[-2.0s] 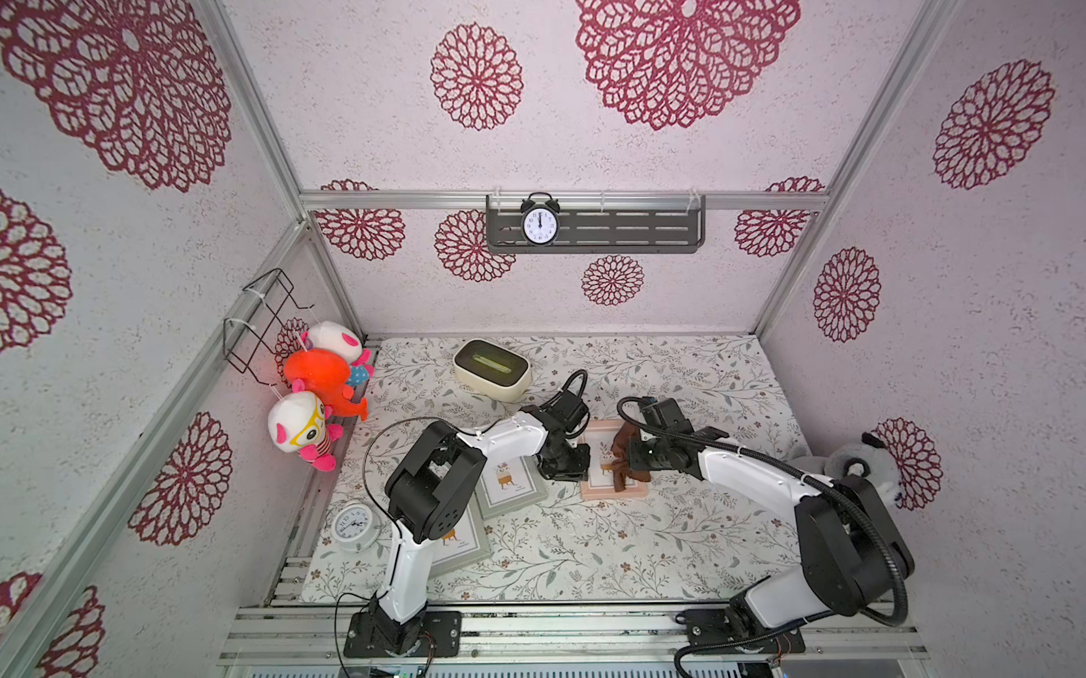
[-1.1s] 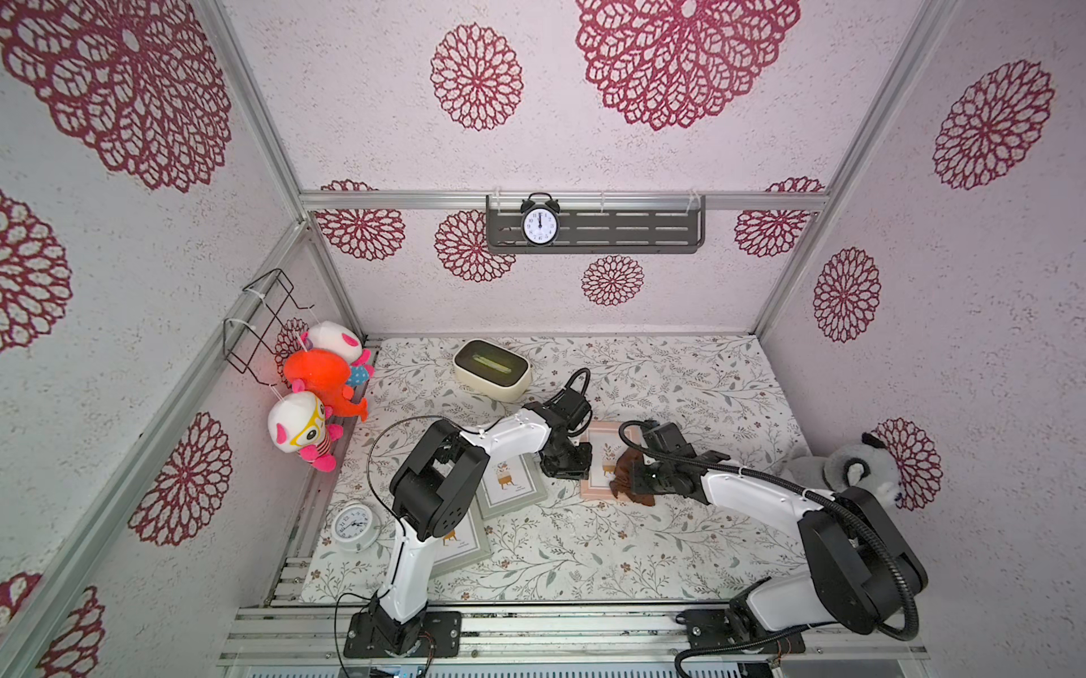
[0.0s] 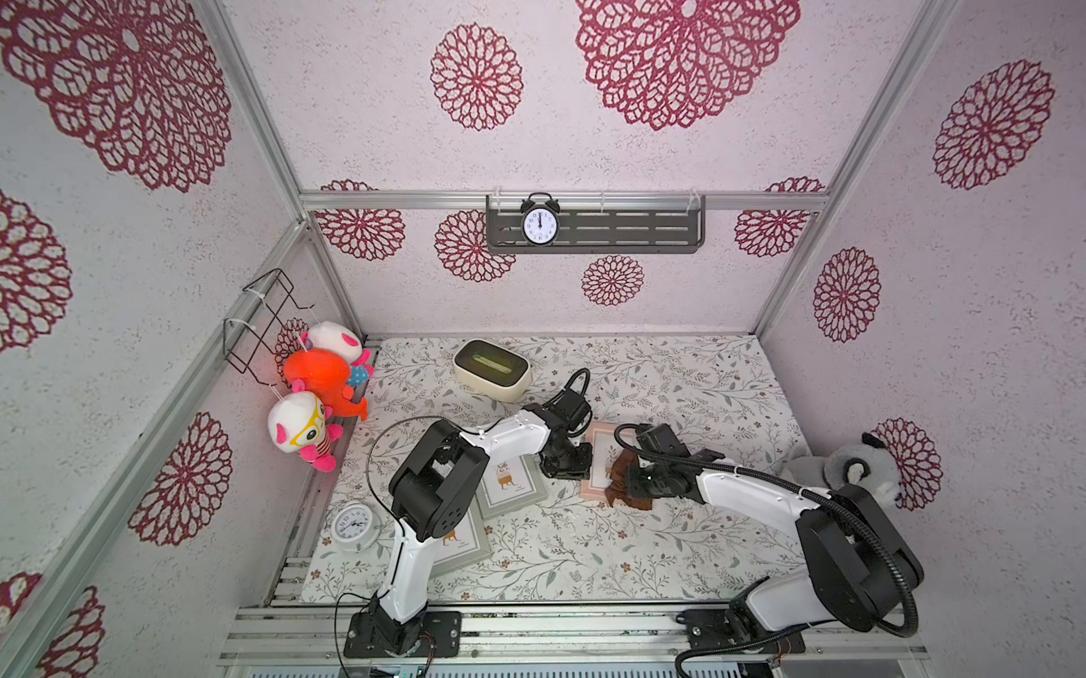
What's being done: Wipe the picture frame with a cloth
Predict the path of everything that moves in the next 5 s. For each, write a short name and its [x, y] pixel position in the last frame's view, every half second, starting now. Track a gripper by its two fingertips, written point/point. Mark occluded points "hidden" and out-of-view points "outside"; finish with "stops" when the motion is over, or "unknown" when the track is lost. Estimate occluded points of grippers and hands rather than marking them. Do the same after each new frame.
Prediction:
brown cloth: [626, 480] [611, 459] [604, 453] [597, 447] [592, 442] [589, 438] [584, 451] [607, 467] [653, 480] [693, 491] [699, 491]
robot's left gripper: [580, 478]/[588, 478] [573, 470]/[586, 470] [572, 486]/[583, 485] [576, 486]/[586, 486] [573, 483]/[584, 483] [571, 486]/[581, 486] [565, 485]/[575, 485] [561, 481]/[572, 480] [557, 464]/[571, 463] [552, 458]/[567, 457] [541, 448]/[559, 446]
robot's right gripper: [628, 484]/[631, 484] [610, 460]/[614, 460] [589, 458]/[592, 458] [588, 450]/[591, 450] [590, 446]/[593, 446] [586, 443]/[590, 443] [576, 440]/[579, 440] [587, 463]/[590, 463] [672, 454]/[676, 455] [696, 493]/[700, 494] [681, 484]/[719, 500]

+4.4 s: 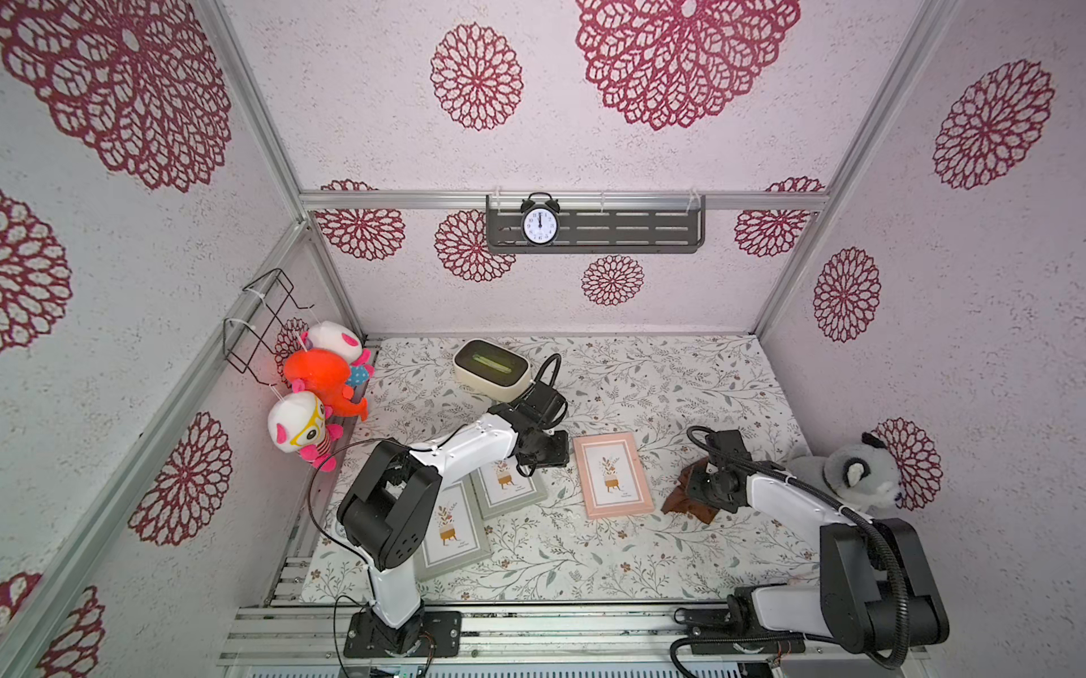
brown cloth: [692, 492] [698, 491] [704, 490] [702, 486] [696, 480] [690, 474] stops
robot's left gripper: [553, 460]/[568, 458] [542, 450]/[560, 448] [539, 446]/[558, 444] [570, 439]/[589, 438] [641, 441]/[658, 441] [670, 445]/[688, 447] [677, 454]/[677, 454] [649, 462]/[671, 462] [682, 444]/[707, 449] [676, 454]/[700, 458] [685, 459]/[686, 459]
robot's right gripper: [696, 493]/[700, 494] [681, 484]/[714, 498] [688, 467]/[731, 485] [684, 459]/[725, 478] [682, 431]/[710, 457] [677, 426]/[701, 454] [683, 414]/[707, 443] [689, 422]/[715, 453] [687, 407]/[701, 441] stops

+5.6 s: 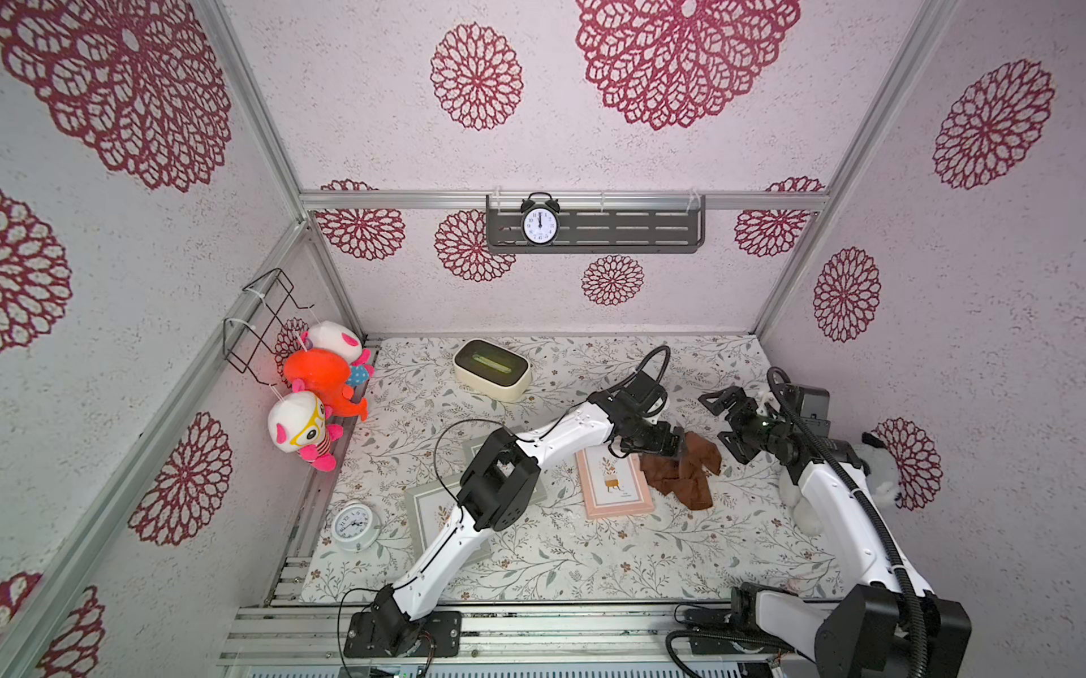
brown cloth: [682, 470] [674, 473] [675, 473] [673, 463] [665, 450] [660, 451] [660, 451] [663, 444] [697, 447] stops
robot's left gripper: [650, 448]/[685, 451] [655, 438]/[686, 440] [666, 445]/[689, 443] [664, 427]/[688, 427] [651, 366]/[680, 372] [663, 379]/[685, 379] [574, 394]/[600, 391] [555, 407]/[581, 401] [525, 406]/[555, 399] [458, 410]/[499, 401] [387, 437]/[430, 424]
robot's right gripper: [702, 398]/[719, 432] [683, 429]/[701, 455] [663, 430]/[673, 447] [676, 452]/[676, 453] [712, 454]/[713, 455] [698, 398]/[723, 424] [636, 439]/[667, 453] [655, 444]/[659, 445] [689, 433]/[723, 451] [705, 410]/[748, 430] [700, 441]/[743, 453]

